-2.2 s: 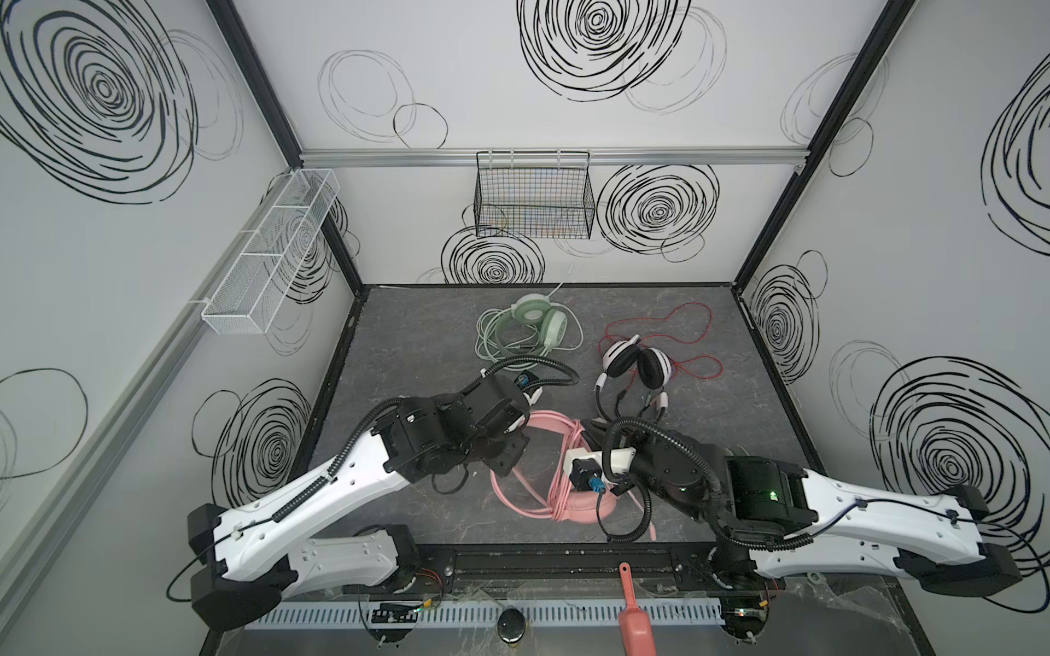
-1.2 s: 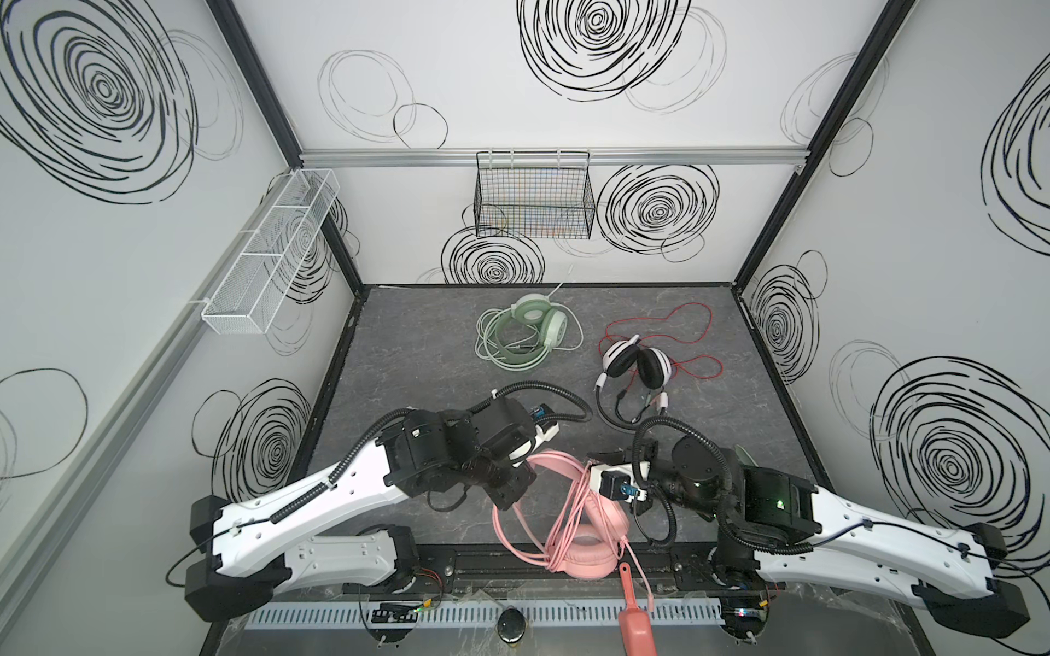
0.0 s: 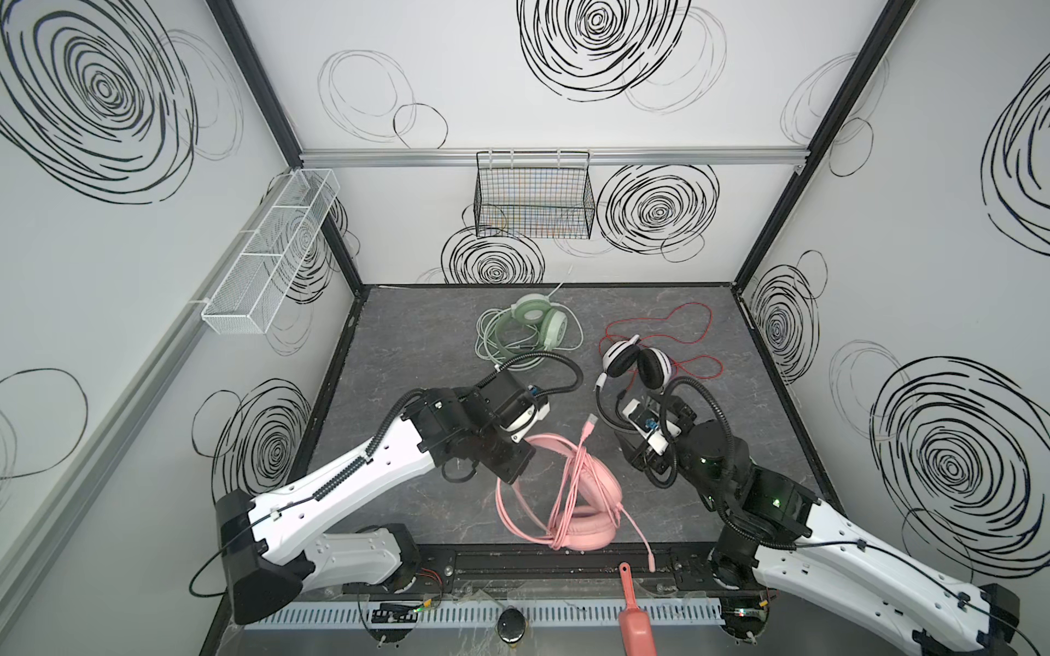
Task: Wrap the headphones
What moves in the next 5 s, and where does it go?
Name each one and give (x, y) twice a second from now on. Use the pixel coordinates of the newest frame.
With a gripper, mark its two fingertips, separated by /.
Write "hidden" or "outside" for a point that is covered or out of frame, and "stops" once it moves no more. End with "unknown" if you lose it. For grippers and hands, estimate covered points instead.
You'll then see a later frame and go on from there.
pink headphones: (561, 495) (519, 413) (457, 369) (431, 359) stops
robot's left gripper: (530, 462)/(531, 462) (480, 405)/(481, 404) (422, 389)/(423, 388) (406, 387)/(407, 386) (412, 386)/(413, 385) (409, 387)/(415, 365) (400, 388)/(411, 354) (410, 388)/(438, 364) (419, 394)/(449, 376) stops
robot's right gripper: (616, 431)/(646, 394) (633, 395)/(675, 373) (634, 402)/(676, 377) (633, 403)/(675, 378) (629, 404)/(670, 379) (626, 402)/(666, 378) (596, 380)/(634, 364) (549, 346)/(584, 341) (536, 304)/(565, 309) (540, 313)/(567, 316) (545, 313)/(567, 318)

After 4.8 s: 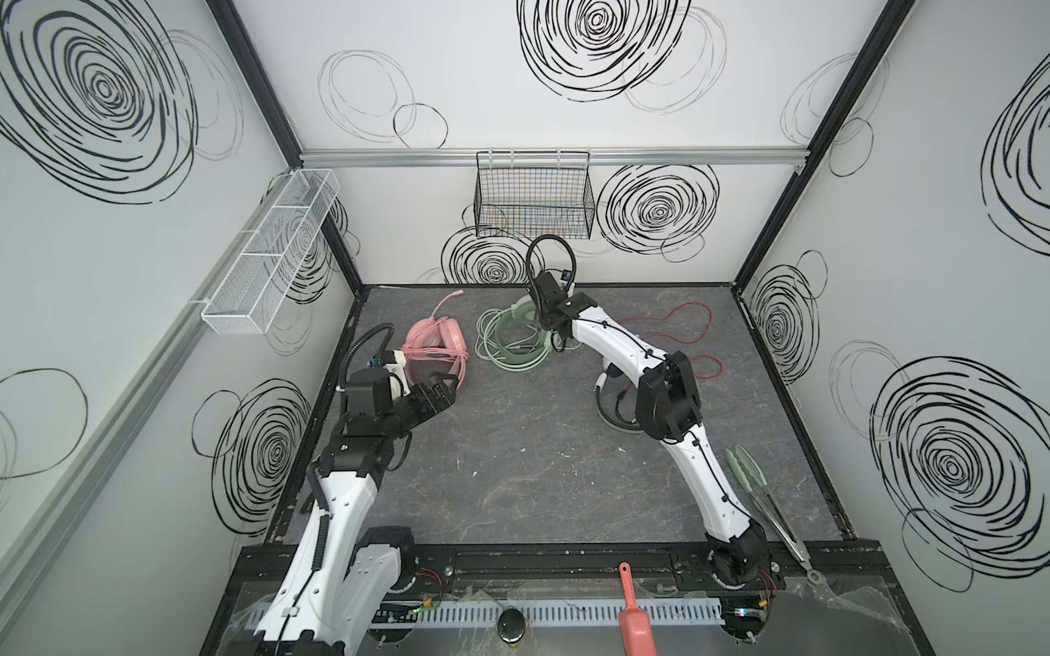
mint green headphones: (527, 331) (527, 331) (525, 333) (546, 361) (552, 384) (549, 394) (550, 395) (548, 396) (534, 391) (499, 373) (494, 382)
robot's left gripper: (424, 394)/(453, 377) (426, 396)/(454, 379) (426, 396)/(454, 379) (462, 400)/(494, 382) (498, 436)/(528, 410) (502, 450)/(526, 424) (502, 449)/(529, 417) (511, 438)/(525, 422) (512, 434)/(512, 433) (440, 402)/(441, 400) (444, 403)/(446, 403)
robot's right gripper: (544, 312)/(567, 317) (544, 315)/(565, 321) (552, 318)/(563, 321) (587, 339)/(599, 342) (582, 373)/(595, 375) (581, 379)/(594, 381) (583, 380)/(597, 382) (582, 381)/(596, 383) (581, 381)/(595, 384) (613, 389)/(644, 381) (592, 413)/(614, 396)

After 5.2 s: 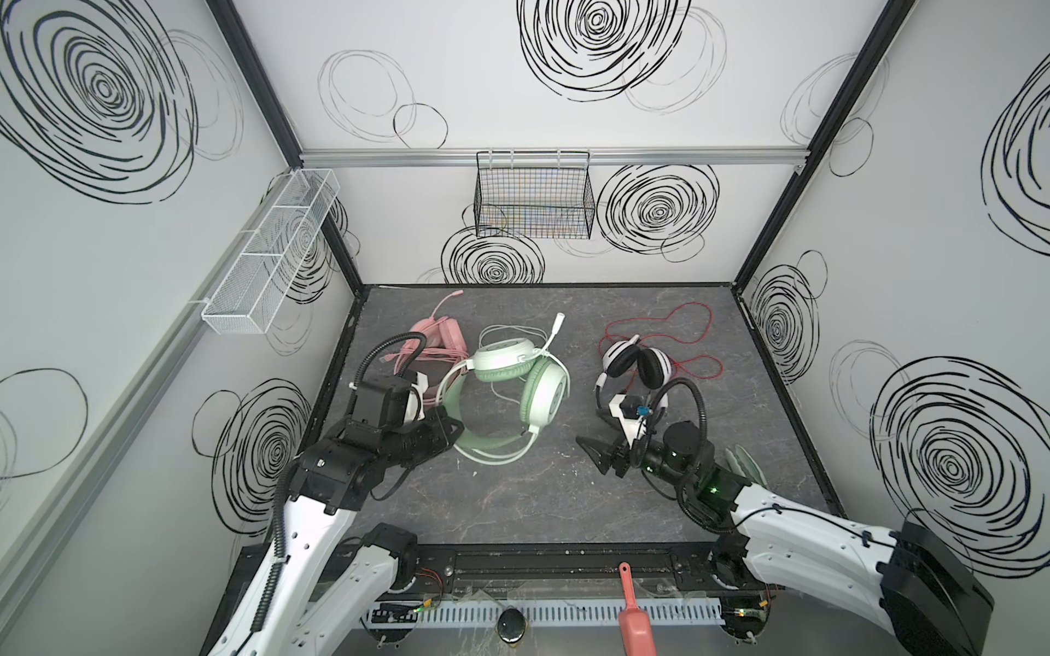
mint green headphones: (504, 399) (534, 426) (534, 433) (528, 405) (528, 394) (522, 389) (506, 373) (489, 356) (463, 338) (450, 331) (501, 357)
robot's left gripper: (461, 425)/(463, 425) (481, 446)/(483, 446) (474, 433)/(476, 432) (477, 421)/(478, 420) (478, 416)/(480, 415) (477, 415)/(479, 414) (473, 412)/(475, 412) (435, 381)/(437, 380) (390, 360)/(392, 359) (394, 361)/(395, 360) (450, 367)/(451, 367)
robot's right gripper: (577, 438)/(596, 412) (550, 429)/(566, 396) (554, 436)/(567, 405) (550, 424)/(562, 399) (526, 413)/(534, 396) (522, 408)/(528, 393) (530, 405)/(530, 404) (566, 400)/(566, 400) (616, 403)/(616, 403) (640, 371)/(640, 371) (599, 353)/(600, 353)

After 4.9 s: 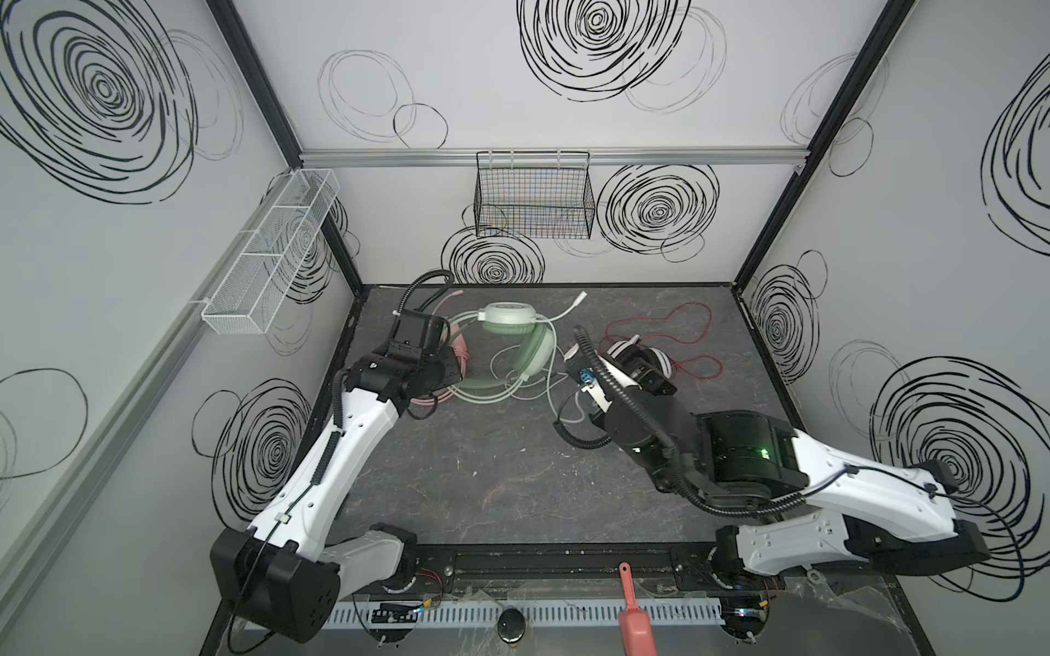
mint green headphones: (499, 351) (512, 380) (527, 410) (556, 431) (585, 439) (596, 442) (598, 436) (574, 378) (543, 315) (520, 285) (496, 278)
robot's left gripper: (443, 366)/(445, 365) (454, 387)/(456, 386) (469, 405)/(471, 405) (503, 421)/(505, 421) (532, 428)/(534, 429) (544, 427)/(546, 427) (544, 426)/(546, 427) (511, 373)/(513, 372) (489, 325)/(490, 325) (456, 298)/(458, 298) (436, 295)/(438, 294)
robot's right gripper: (603, 357)/(603, 357) (629, 321)/(629, 321) (639, 302)/(639, 302) (577, 291)/(577, 291) (564, 311)/(564, 311) (562, 332)/(562, 332) (567, 339)/(568, 339) (556, 377)/(561, 372) (556, 404)/(560, 397) (553, 431)/(553, 428) (547, 465)/(547, 464)

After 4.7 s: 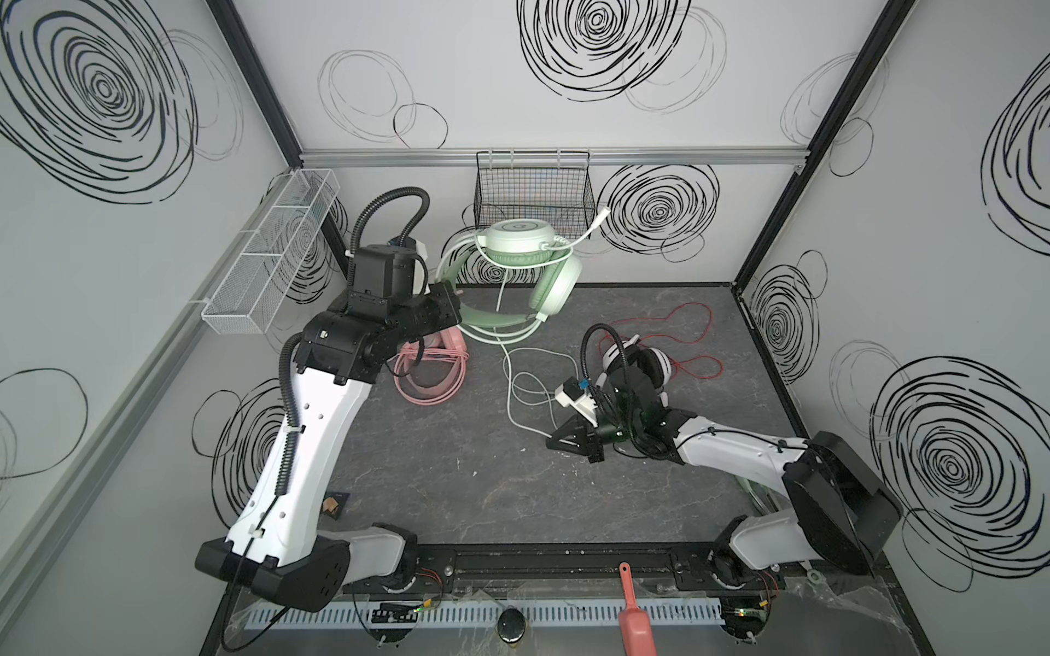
mint green headphones: (512, 277) (486, 279) (463, 289) (459, 303) (487, 348) (515, 394) (528, 421) (558, 446) (581, 458) (572, 426) (561, 387)
robot's left gripper: (453, 298)/(455, 297) (419, 297)/(420, 296) (388, 305)/(389, 304) (384, 318)/(386, 317) (416, 350)/(418, 350) (451, 380)/(453, 380) (466, 405)/(468, 405) (500, 433)/(502, 434) (533, 444)/(535, 445) (525, 431)/(527, 431) (498, 375)/(500, 375)
robot's right gripper: (546, 445)/(546, 445) (554, 470)/(554, 470) (563, 477)/(563, 477) (572, 453)/(573, 453) (570, 391)/(570, 391) (589, 369)/(589, 369) (591, 350)/(591, 350) (563, 359)/(563, 358) (557, 353)/(557, 353) (574, 369)/(574, 369) (563, 415)/(569, 395)

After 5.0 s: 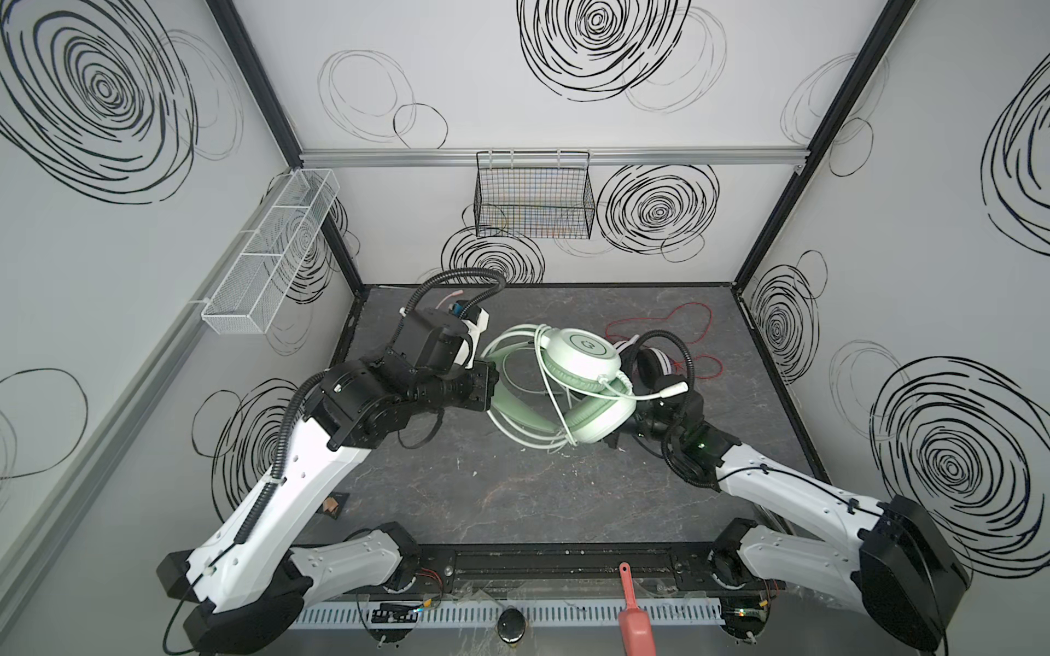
mint green headphones: (561, 387) (562, 346) (564, 335) (551, 321) (520, 321) (501, 329) (523, 375) (527, 405) (521, 403) (520, 406) (559, 455)
robot's left gripper: (498, 375)/(500, 375) (497, 335)/(499, 335) (497, 326)/(499, 326) (484, 316)/(486, 316) (437, 302)/(439, 302) (420, 315)/(422, 315) (457, 358)/(459, 359) (461, 391)/(463, 392) (458, 392)/(460, 392) (445, 385)/(448, 386) (502, 426)/(504, 427)
robot's right gripper: (563, 415)/(569, 395) (550, 406)/(552, 400) (537, 409)/(540, 396) (524, 441)/(524, 440) (539, 466)/(539, 466) (563, 430)/(563, 430) (593, 373)/(593, 373) (605, 349)/(619, 335) (628, 328)/(645, 313) (646, 310)/(646, 310) (595, 302)/(595, 302)

